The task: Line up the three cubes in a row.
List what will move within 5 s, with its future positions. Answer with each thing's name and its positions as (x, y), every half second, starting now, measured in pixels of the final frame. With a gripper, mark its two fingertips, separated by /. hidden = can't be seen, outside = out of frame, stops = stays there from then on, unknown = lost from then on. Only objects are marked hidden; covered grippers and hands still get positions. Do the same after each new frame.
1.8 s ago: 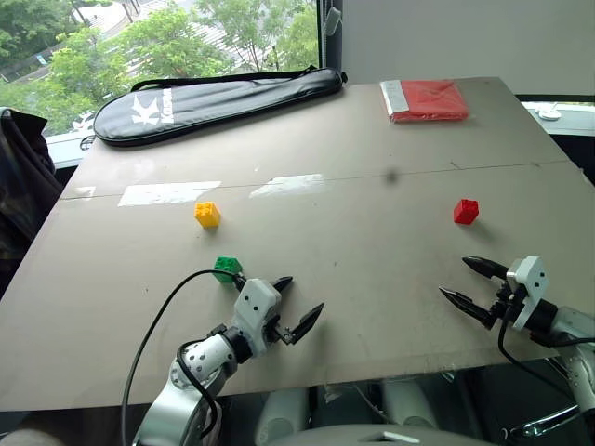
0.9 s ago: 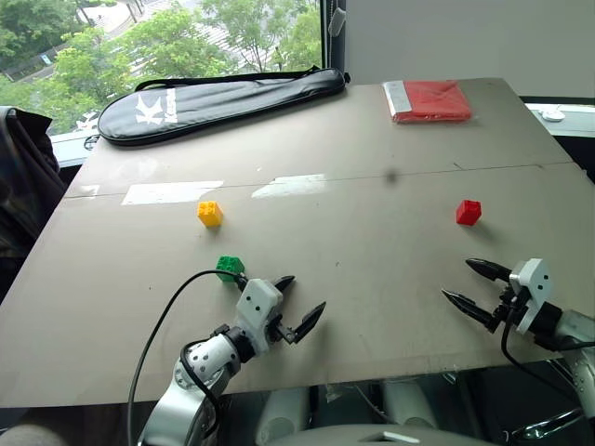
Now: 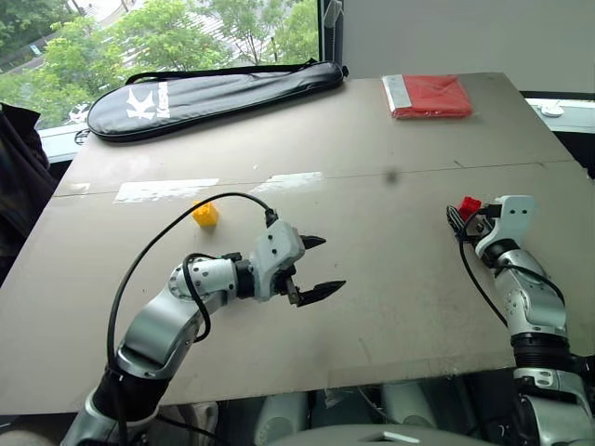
red cube: (469, 209) (459, 212) (422, 239) (398, 244) (395, 238) (396, 240) (397, 239) (396, 235) (399, 233) stops
left gripper: (326, 241)/(346, 282) (328, 243)/(347, 285) (322, 249)/(341, 291) (317, 249)/(334, 292) (310, 253)/(328, 294) (306, 257)/(326, 298) (308, 256)/(327, 297) (309, 257)/(328, 299) (249, 246)/(283, 272) (210, 255)/(256, 264) (222, 264)/(258, 268)
right gripper: (448, 206)/(482, 206) (442, 210)/(471, 209) (406, 240)/(432, 232) (382, 245)/(407, 234) (377, 238)/(407, 225) (382, 247)/(414, 228) (393, 252)/(427, 232) (398, 248)/(433, 231) (389, 282)/(415, 253) (381, 306)/(397, 264) (381, 310)/(394, 263)

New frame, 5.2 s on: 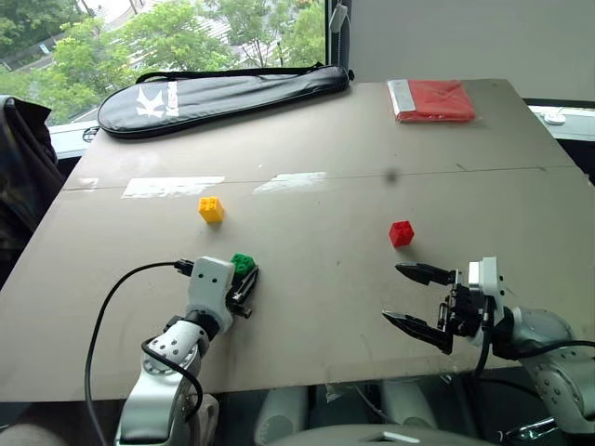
green cube: (243, 267) (341, 237) (352, 239) (362, 240) stops
yellow cube: (207, 213) (207, 213) (207, 213) (207, 213) (207, 213) (207, 213) (207, 213) (214, 208) (313, 245) (337, 247) (333, 243)
left gripper: (231, 263)/(258, 266) (342, 230)/(353, 248) (355, 229)/(365, 254) (367, 228)/(376, 259) (326, 217)/(344, 247) (255, 205)/(287, 227) (191, 209)/(229, 210) (204, 208)/(226, 209) (313, 242)/(324, 256) (337, 240)/(343, 259) (333, 235)/(338, 256)
right gripper: (382, 312)/(395, 266) (411, 308)/(429, 267) (415, 306)/(436, 268) (419, 305)/(444, 269) (415, 298)/(438, 260) (407, 285)/(427, 242) (402, 285)/(417, 242) (401, 288)/(417, 245) (409, 300)/(427, 259) stops

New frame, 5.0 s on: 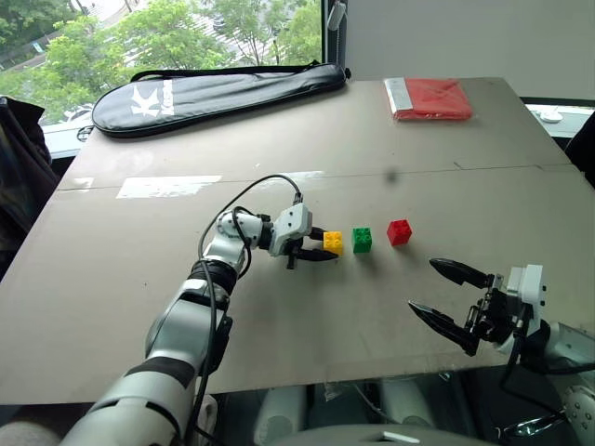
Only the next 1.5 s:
left gripper: (333, 235)/(338, 256) (327, 233)/(331, 258) (307, 236)/(314, 271) (274, 257)/(296, 290)
right gripper: (407, 301)/(429, 260) (408, 302)/(429, 262) (414, 306)/(433, 266) (431, 312)/(450, 277)

